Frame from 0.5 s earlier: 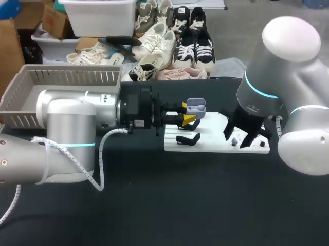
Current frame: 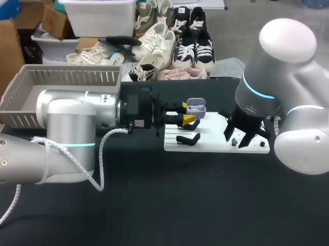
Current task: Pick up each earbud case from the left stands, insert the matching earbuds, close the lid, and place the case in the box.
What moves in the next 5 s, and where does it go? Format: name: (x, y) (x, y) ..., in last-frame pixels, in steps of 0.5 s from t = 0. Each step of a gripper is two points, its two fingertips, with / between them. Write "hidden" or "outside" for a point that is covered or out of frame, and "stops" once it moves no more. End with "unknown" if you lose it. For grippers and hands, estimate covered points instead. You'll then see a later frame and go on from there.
lavender earbud: (234, 141) (235, 141) (235, 141) (237, 135) (243, 119) (236, 100) (217, 97) (201, 96) (198, 97) (194, 97) (193, 99)
robot's right gripper: (231, 140)/(240, 146) (233, 142)/(238, 144) (234, 141)/(238, 143) (235, 135)/(240, 138) (241, 120)/(246, 123) (236, 100)/(241, 103) (214, 91)/(219, 92) (198, 95)/(204, 96) (195, 97)/(201, 98) (193, 95)/(198, 95) (191, 99)/(197, 98)

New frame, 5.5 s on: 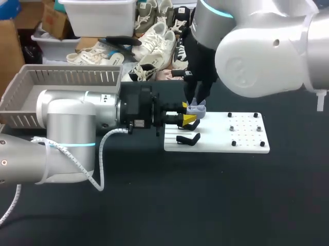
robot's right gripper: (191, 102)/(196, 102) (190, 104)/(196, 104) (191, 105)/(196, 104) (190, 106)/(196, 105) (191, 107)/(196, 107) (190, 109)/(196, 109) (181, 107)/(202, 106) (187, 95)/(220, 96) (201, 89)/(234, 92) (201, 100)/(233, 101) (205, 90)/(238, 93)

